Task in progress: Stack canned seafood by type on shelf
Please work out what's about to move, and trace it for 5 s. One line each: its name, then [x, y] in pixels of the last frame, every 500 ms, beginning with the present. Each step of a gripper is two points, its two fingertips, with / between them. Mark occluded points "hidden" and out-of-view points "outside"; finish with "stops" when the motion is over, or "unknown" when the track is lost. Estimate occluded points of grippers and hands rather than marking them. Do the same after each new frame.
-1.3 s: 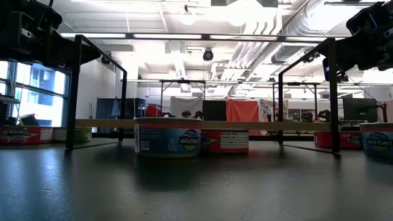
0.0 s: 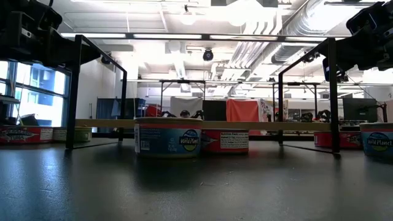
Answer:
black-framed wooden shelf: [203, 95] [203, 95] [203, 95] [203, 95] [203, 95] [203, 95] [204, 95] [216, 90] [209, 98] [216, 106] [222, 110]
blue Wild Planet can: [168, 138] [168, 138] [168, 138] [168, 138] [168, 138] [168, 138] [168, 138] [183, 143] [303, 154] [332, 157] [332, 157]
right gripper: [318, 49]/[321, 45] [317, 46]/[320, 43] [316, 43]/[319, 40] [316, 39]/[319, 37] [325, 44]/[325, 35] [295, 50]/[290, 39] [298, 74]/[287, 69] [289, 81]/[284, 79] outside outside outside

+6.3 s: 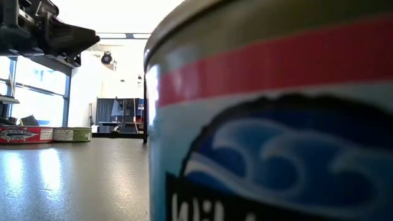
blue Wild Planet can: [332, 157] [332, 157] [332, 157] [280, 151] [152, 139] [142, 134] stops
red tuna can: hidden hidden hidden hidden [222, 141] [222, 141] [231, 141] [240, 141] [245, 141] [243, 140] [233, 139]
left gripper: [99, 39]/[95, 33] [100, 31]/[96, 25] [101, 34]/[97, 27] [101, 37]/[97, 30] [101, 42]/[97, 35] [101, 47]/[98, 40] [102, 51]/[99, 44] [103, 55]/[100, 49] [103, 58]/[101, 52] stops
right gripper: outside outside outside outside [144, 122]/[146, 118] [156, 56]/[158, 53] [195, 83]/[196, 78] [234, 111]/[234, 103] [250, 128]/[249, 118] [231, 141]/[231, 130] [231, 131]/[231, 124]

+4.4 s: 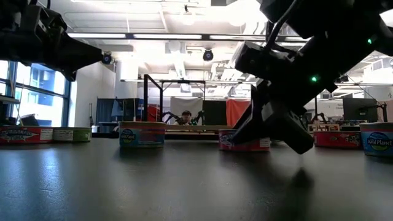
red tuna can: [244, 141] [236, 139] [224, 139] [219, 139] [218, 138] [218, 134] [218, 134] [218, 138] [218, 139] [218, 139] [208, 139]
right gripper: [231, 142]/[230, 131] [232, 135]/[232, 129] [227, 114]/[228, 105] [226, 131]/[223, 121] [225, 135]/[221, 126] [224, 124]/[222, 117] [228, 120]/[226, 116] [239, 128]/[237, 126] [245, 133]/[243, 130] [250, 136]/[247, 134] [231, 138]/[228, 135]

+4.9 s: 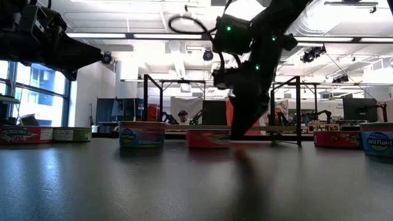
red tuna can: [208, 139] [204, 139] [200, 139] [216, 128] [207, 123] [199, 123] [199, 117] [201, 104] [207, 99] [217, 111] [219, 117]
left gripper: [103, 58]/[100, 52] [102, 58]/[100, 52] [102, 58]/[100, 53] [102, 59]/[101, 54] [103, 64]/[102, 59] stops
right gripper: [234, 140]/[231, 137] [212, 128]/[209, 125] [214, 138]/[208, 130] [222, 144]/[218, 124] [223, 138]/[221, 122] [209, 107]/[206, 99] [198, 86]/[197, 81] [199, 86]/[202, 84] [205, 92]/[210, 91] [217, 105]/[222, 104] [227, 112]/[220, 105]

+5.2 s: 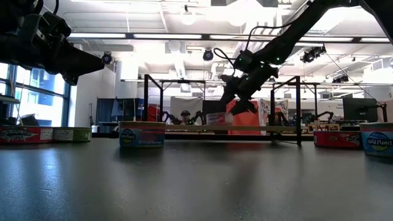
right gripper: [230, 114]/[219, 106] [225, 103]/[216, 99] [234, 112]/[229, 111] [232, 114]/[228, 112] [234, 112]/[229, 112] [233, 115]/[228, 114] [228, 114]/[224, 112] [225, 114]/[220, 112] [226, 112]/[222, 109] [229, 109]/[225, 107] [227, 114]/[222, 112]

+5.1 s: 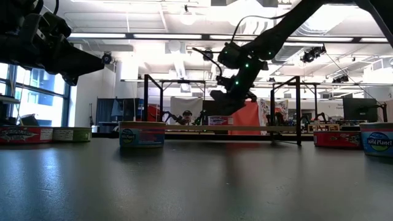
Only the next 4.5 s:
blue Wild Planet can: [142, 134] [142, 134] [142, 134] [142, 134] [140, 134] [142, 134] [162, 132] [183, 133] [186, 136] [186, 136]
left gripper: [104, 66]/[102, 61] [103, 66]/[101, 61] [103, 66]/[101, 60] [103, 65]/[101, 59] [103, 65]/[102, 59] [104, 66]/[102, 60] [104, 66]/[102, 61] [105, 68]/[102, 62] [105, 68]/[101, 63] [110, 72]/[101, 61]
right gripper: [227, 115]/[222, 113] [190, 86]/[191, 84] [172, 31]/[172, 28] [164, 46]/[163, 43] [146, 99]/[145, 92] [133, 132]/[132, 122] [159, 126]/[158, 119] [186, 111]/[185, 105] [197, 105]/[194, 100] [191, 118]/[189, 112]

